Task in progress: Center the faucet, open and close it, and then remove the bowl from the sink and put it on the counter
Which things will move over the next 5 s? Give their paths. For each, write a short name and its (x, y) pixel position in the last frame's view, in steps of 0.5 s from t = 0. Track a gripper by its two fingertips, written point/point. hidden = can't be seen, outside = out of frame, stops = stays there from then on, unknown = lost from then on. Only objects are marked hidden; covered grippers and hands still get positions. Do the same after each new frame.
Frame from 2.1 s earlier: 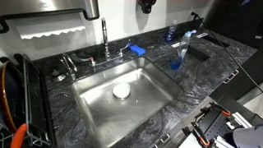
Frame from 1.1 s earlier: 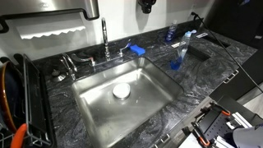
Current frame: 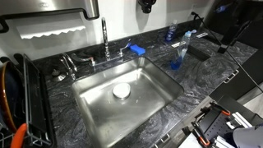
gripper: (229, 45)/(221, 52) (208, 40)/(194, 47) (198, 49)/(183, 55) (185, 59)/(171, 63) (184, 59)/(169, 63) (176, 65)/(160, 67) (166, 72)/(150, 71) (152, 59)/(136, 58) (138, 43)/(120, 45) (134, 41)/(116, 43) (121, 33)/(102, 37)

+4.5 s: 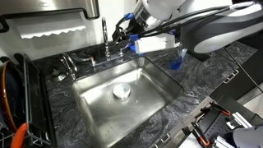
chrome gooseneck faucet spout: (106, 37) (106, 37) (106, 37) (106, 36) (106, 36) (107, 36) (109, 35) stops
gripper: (135, 42)/(117, 44) (122, 33)/(103, 37) (113, 36)/(96, 41) (111, 34)/(94, 40) (117, 33)/(101, 40) (122, 35)/(106, 40) (127, 35)/(111, 40) (131, 36)/(115, 40) (124, 50)/(108, 51) (128, 49)/(109, 51) (142, 39)/(125, 44)

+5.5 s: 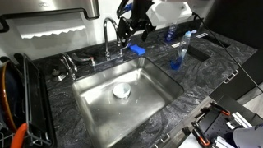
gripper: (142, 39)/(124, 44) (141, 47)/(124, 53) (154, 46)/(136, 52) (160, 48)/(142, 52) (160, 48)/(142, 52) (166, 49)/(148, 51) (159, 50)/(145, 48) (146, 50)/(135, 44) (145, 50)/(135, 43) (145, 47)/(135, 41) (143, 45)/(133, 37)

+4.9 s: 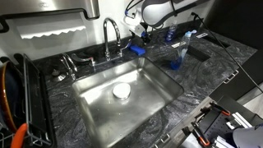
gripper: (143, 45)/(134, 38) (139, 45)/(130, 38) (137, 45)/(129, 37) (137, 49)/(129, 41) (142, 47)/(133, 42) (145, 47)/(135, 44) (139, 44)/(130, 38) (137, 41)/(128, 35) (138, 40)/(129, 34) (146, 46)/(136, 43) (151, 51)/(140, 50)

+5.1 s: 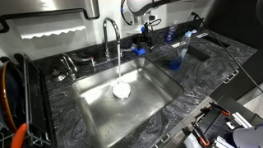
gripper: (150, 52)/(140, 50) (142, 50)/(133, 46) (137, 49)/(129, 42) (137, 48)/(129, 42) (139, 42)/(130, 36) (141, 39)/(129, 33) (155, 43)/(140, 39) (159, 52)/(144, 51) (157, 53)/(142, 51) (145, 61)/(128, 59) (140, 70)/(123, 70)

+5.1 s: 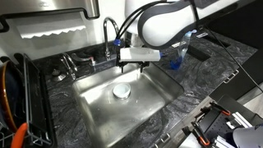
gripper: (140, 71)/(123, 71) (138, 73)/(122, 73) (139, 75)/(123, 74) (140, 79)/(125, 78) (141, 79)/(126, 79) (141, 82)/(126, 81) (143, 86)/(128, 84) (143, 87)/(130, 85) (141, 88)/(128, 86) (141, 90)/(128, 88) (138, 91)/(127, 89)

